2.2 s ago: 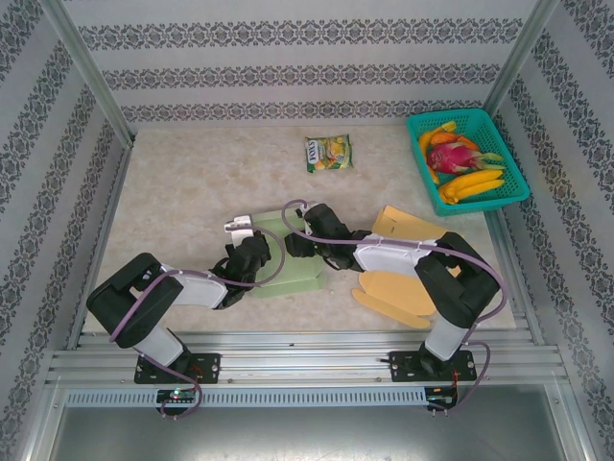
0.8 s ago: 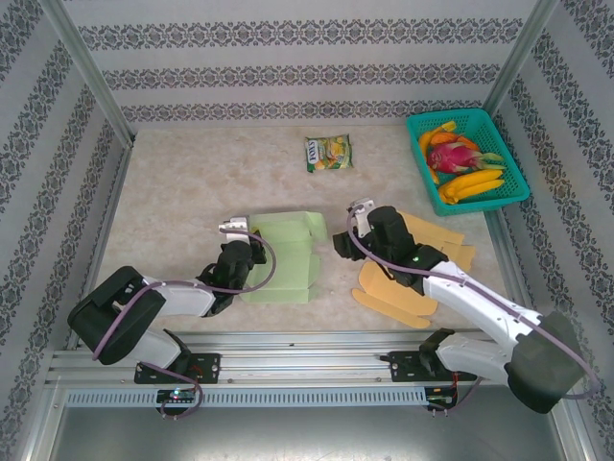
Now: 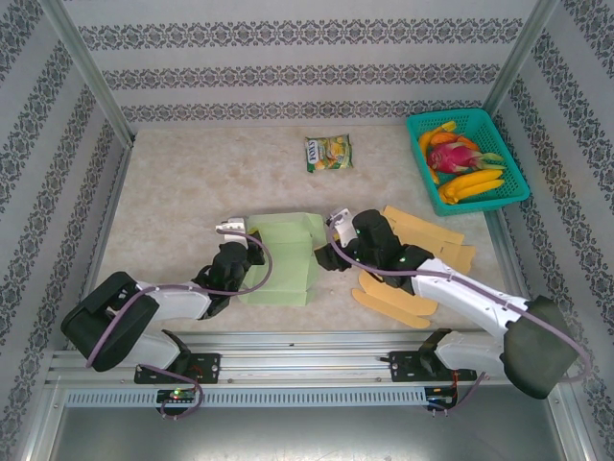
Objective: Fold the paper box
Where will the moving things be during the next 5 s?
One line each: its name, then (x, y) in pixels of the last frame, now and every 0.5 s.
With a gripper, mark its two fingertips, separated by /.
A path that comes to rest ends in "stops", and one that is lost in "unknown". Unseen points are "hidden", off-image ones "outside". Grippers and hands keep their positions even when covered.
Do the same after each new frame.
robot's right gripper: (317, 250)/(331, 240) (336, 233)/(353, 224) (324, 245)/(339, 235) (318, 251)/(332, 240) (317, 251)/(331, 240) (315, 253)/(329, 242) (309, 256)/(322, 244) (313, 250)/(327, 240) (319, 242)/(335, 232) (309, 248)/(321, 239) (312, 235)/(319, 230)

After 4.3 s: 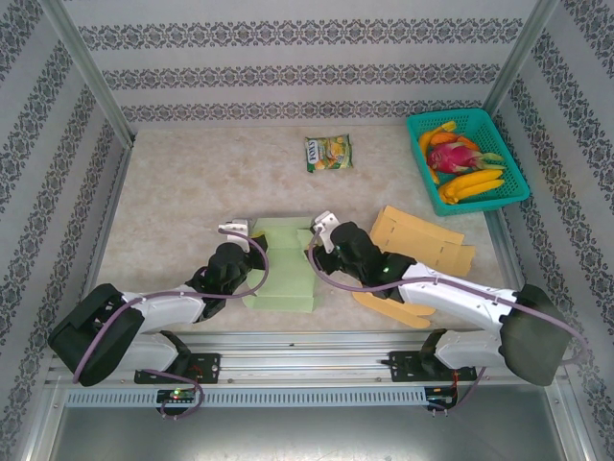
light green paper box: (282, 263) (289, 260) (295, 257) (298, 256) (294, 257) (290, 258) (289, 256) stops
robot's right gripper: (310, 247)/(324, 237) (308, 242)/(319, 235) (318, 229)/(324, 226) (318, 224)/(327, 222) (316, 231)/(334, 224) (315, 232)/(331, 225) (304, 229)/(314, 224) (308, 219)/(312, 218) (314, 211)/(319, 209) (310, 228)/(327, 221) (339, 222)/(365, 215)

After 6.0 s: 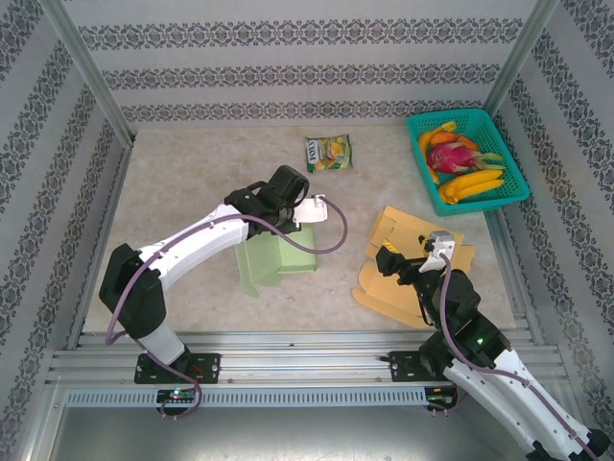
light green paper box: (275, 253) (277, 247) (279, 244) (281, 245) stops
robot's left gripper: (294, 210)/(294, 211) (295, 218)/(294, 219) (300, 219)/(296, 224) (301, 216)/(296, 224) (305, 217)/(301, 225) (303, 226)/(301, 231) (305, 225)/(302, 230) (307, 221)/(302, 230) (309, 202)/(306, 214) (286, 144)/(307, 180) (269, 191)/(297, 207)
robot's right gripper: (384, 241)/(418, 238) (385, 240)/(419, 238) (384, 240)/(418, 238) (383, 241)/(417, 238) (383, 241)/(417, 238) (382, 241)/(417, 238) (380, 243)/(414, 241) (379, 244)/(413, 241) (378, 244)/(412, 242) (369, 245)/(402, 241) (361, 248)/(393, 243)

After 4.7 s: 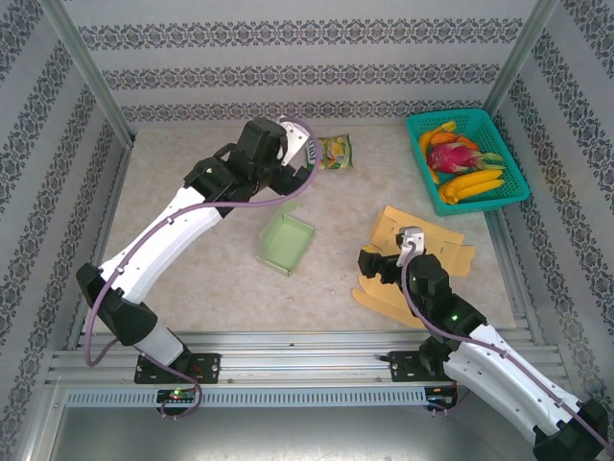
light green paper box: (285, 243) (285, 244) (284, 245) (284, 243) (291, 235) (293, 242) (295, 242) (297, 241) stops
robot's left gripper: (271, 147)/(302, 171) (268, 201)/(294, 216) (273, 209)/(285, 218) (280, 212)/(281, 213) (281, 216)/(281, 217) (282, 221)/(283, 222) (283, 222)/(283, 223) (284, 224)/(284, 225) (282, 213)/(285, 227) (209, 131)/(241, 129) (238, 199)/(261, 178)
robot's right gripper: (364, 248)/(397, 243) (358, 250)/(389, 245) (355, 251)/(386, 246) (350, 250)/(381, 241) (337, 219)/(361, 200) (321, 225)/(325, 209) (314, 230)/(316, 217) (307, 231)/(307, 222) (307, 229)/(307, 229) (317, 222)/(317, 222) (316, 220)/(316, 220)

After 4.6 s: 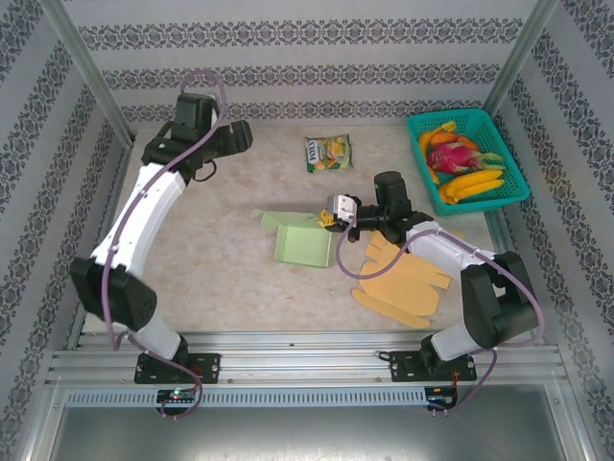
light green paper box: (300, 239) (298, 238) (297, 240) (296, 243) (296, 246) (291, 252) (288, 258) (285, 261) stops
robot's left gripper: (213, 140)/(244, 134) (242, 207)/(264, 185) (262, 221)/(283, 199) (270, 229)/(287, 213) (270, 241)/(286, 228) (263, 252)/(279, 239) (256, 254)/(273, 242) (251, 260)/(268, 248) (243, 265)/(263, 251) (224, 265)/(251, 250) (226, 269)/(255, 257)
robot's right gripper: (318, 221)/(318, 221) (316, 220)/(316, 220) (316, 219)/(316, 219) (318, 224)/(319, 218) (318, 242)/(318, 232) (330, 260)/(328, 228) (326, 225)/(350, 200) (314, 241)/(345, 235) (295, 265)/(327, 260) (295, 267)/(326, 259) (305, 259)/(328, 250)

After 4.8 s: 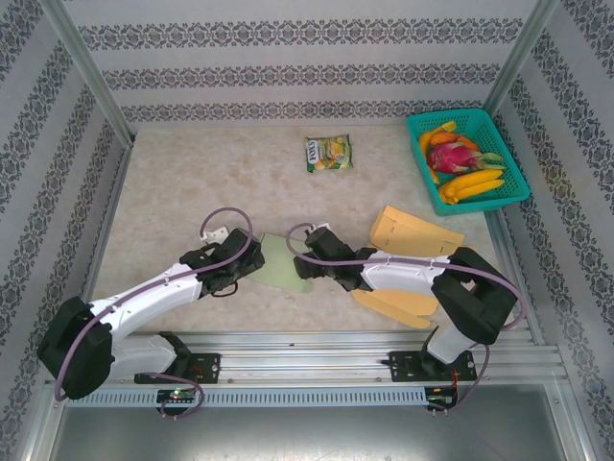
robot's left gripper: (225, 268)/(253, 255) (234, 270)/(262, 255) (243, 269)/(272, 252) (252, 273)/(282, 257) (254, 273)/(284, 257) stops
robot's right gripper: (302, 261)/(327, 253) (306, 260)/(329, 252) (307, 259)/(330, 252) (307, 259)/(329, 252) (307, 259)/(329, 252) (307, 259)/(329, 252) (307, 260)/(328, 253) (307, 262)/(329, 255) (312, 273)/(330, 268) (309, 282)/(326, 278) (305, 283)/(319, 280)

